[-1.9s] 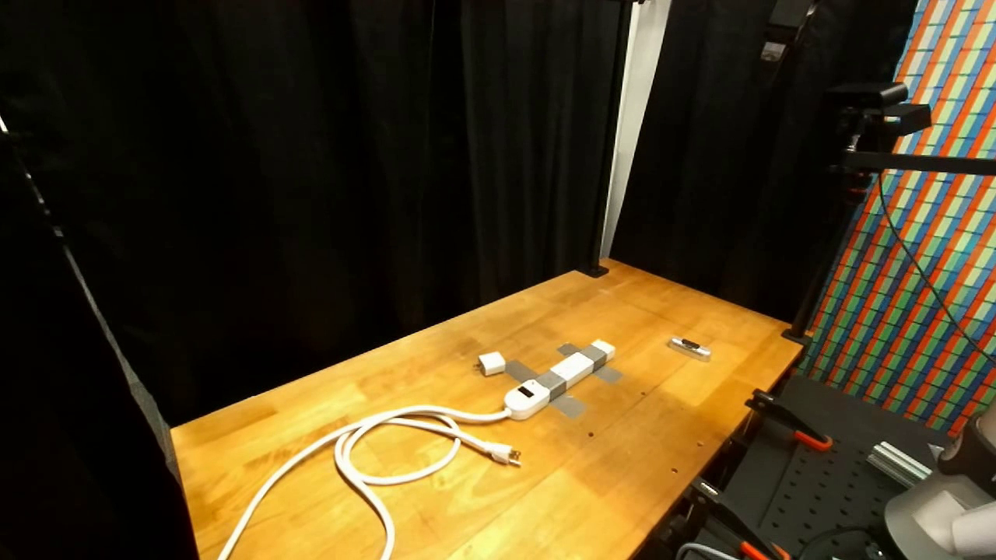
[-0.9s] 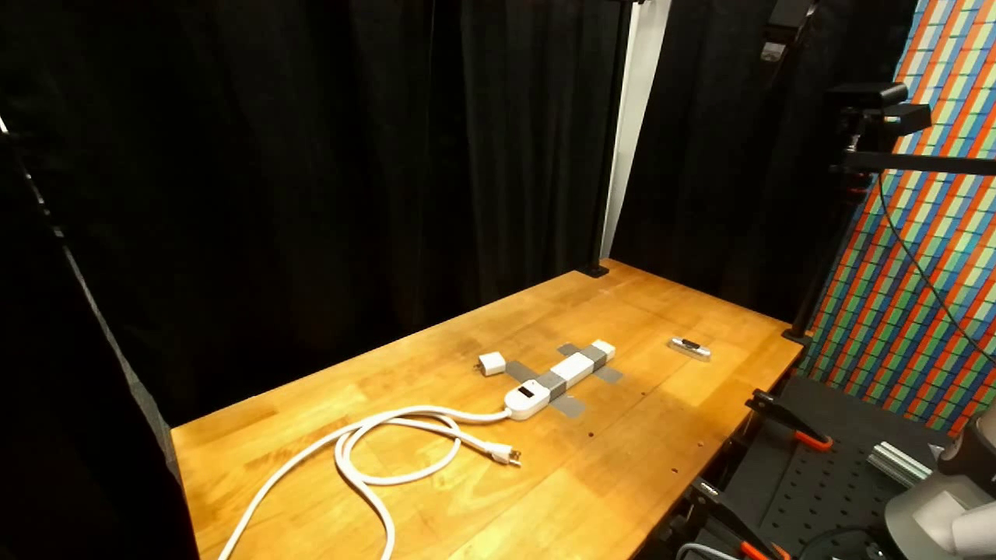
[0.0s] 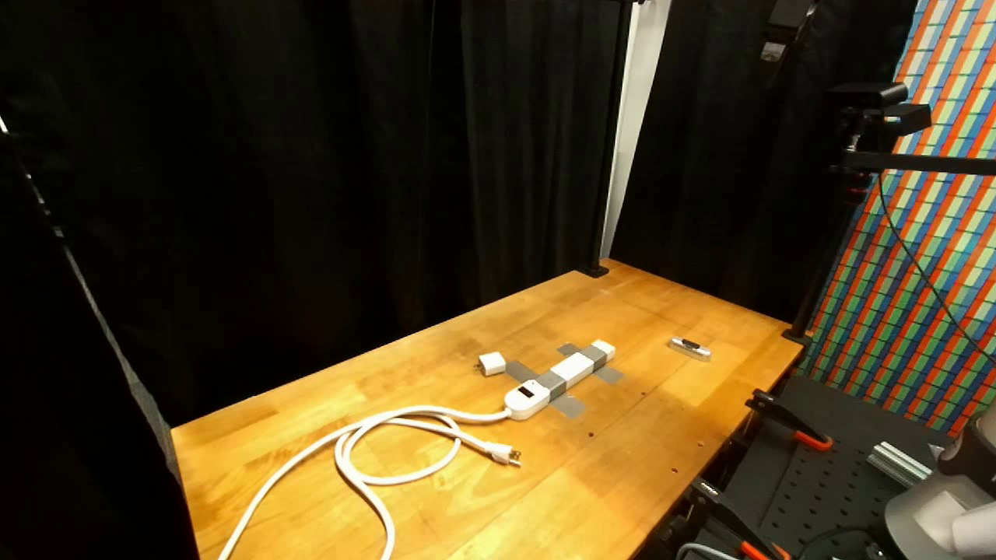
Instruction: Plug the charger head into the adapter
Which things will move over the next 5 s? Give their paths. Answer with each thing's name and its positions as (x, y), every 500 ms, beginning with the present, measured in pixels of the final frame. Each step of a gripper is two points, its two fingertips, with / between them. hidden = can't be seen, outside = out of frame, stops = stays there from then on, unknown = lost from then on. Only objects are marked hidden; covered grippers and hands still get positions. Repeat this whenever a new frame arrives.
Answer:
gripper: (765, 85)/(758, 88) (765, 85)/(758, 88) (765, 85)/(758, 88) (765, 85)/(758, 88) (765, 85)/(758, 88) (765, 85)/(758, 88) (765, 85)/(758, 88) (765, 85)/(758, 88) (764, 88)/(758, 91) (689, 143)/(699, 135) (626, 198)/(650, 191)

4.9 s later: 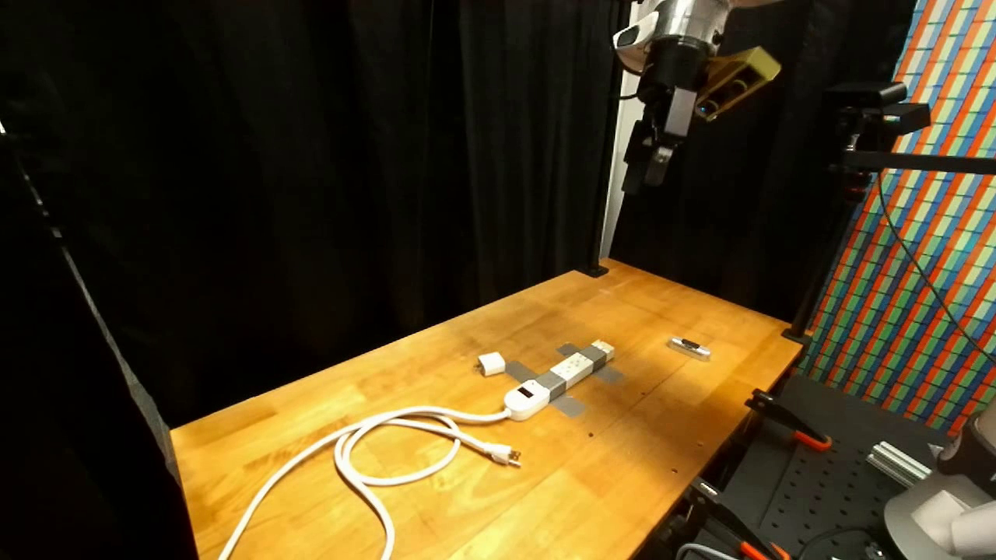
gripper: (632, 192)/(655, 184) (592, 252)/(627, 245) (584, 329)/(629, 316) (582, 328)/(627, 314) (549, 324)/(587, 328) (517, 334)/(544, 355) (502, 326)/(524, 350) (507, 352)/(528, 375) (504, 356)/(526, 378) (500, 352)/(519, 374) (494, 351)/(512, 371)

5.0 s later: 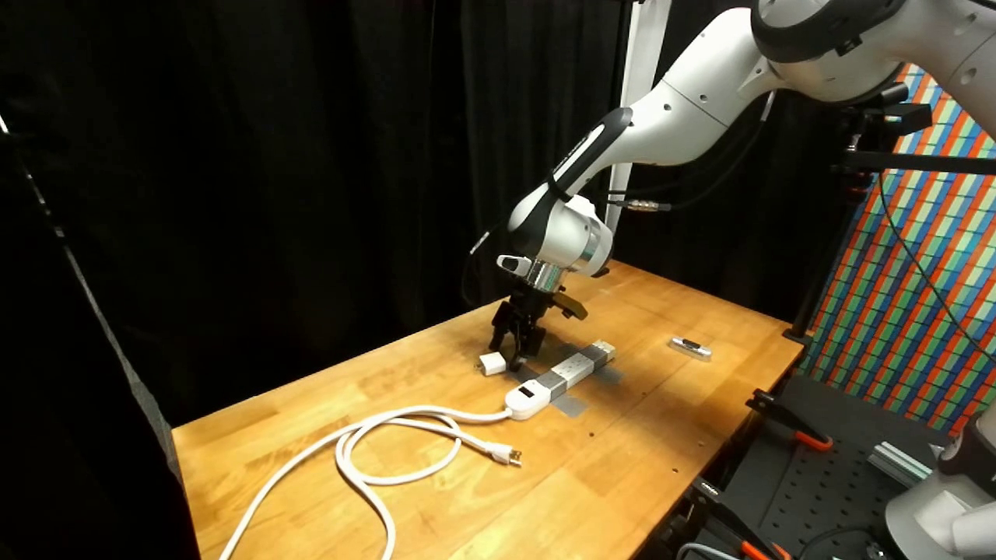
white charger head: (492, 362) (492, 363) (493, 366) (496, 366) (507, 356) (549, 321) (575, 316) (595, 320) (615, 325) (621, 329) (621, 333)
gripper: (494, 351)/(512, 371) (494, 361)/(512, 381) (485, 361)/(504, 380) (487, 366)/(498, 378) (494, 361)/(503, 371) (542, 318)/(546, 328) (597, 313)/(601, 320) (613, 321)/(616, 327) (613, 326)/(617, 335) (619, 328)/(622, 338) (618, 336)/(622, 346)

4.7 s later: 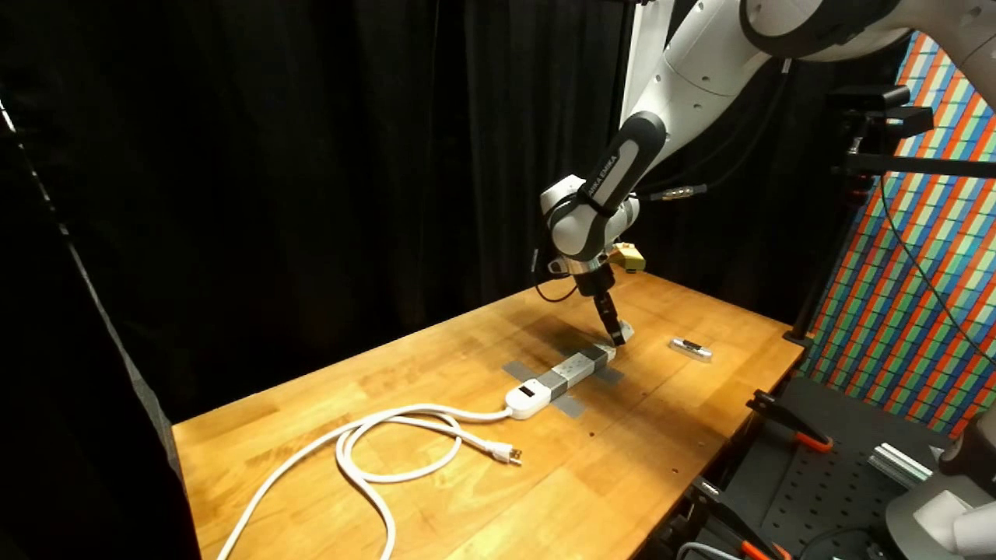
white charger head: (621, 333) (621, 334) (620, 335) (619, 336) (618, 335) (611, 343) (597, 373) (572, 371) (560, 333) (565, 338) (569, 343)
gripper: (618, 333)/(621, 343) (618, 337)/(622, 346) (617, 336)/(622, 346) (614, 335)/(622, 345) (611, 335)/(622, 344) (608, 339)/(621, 347) (597, 388)/(613, 394) (559, 374)/(575, 381) (557, 340)/(572, 346) (568, 352)/(583, 359) (560, 353)/(575, 362)

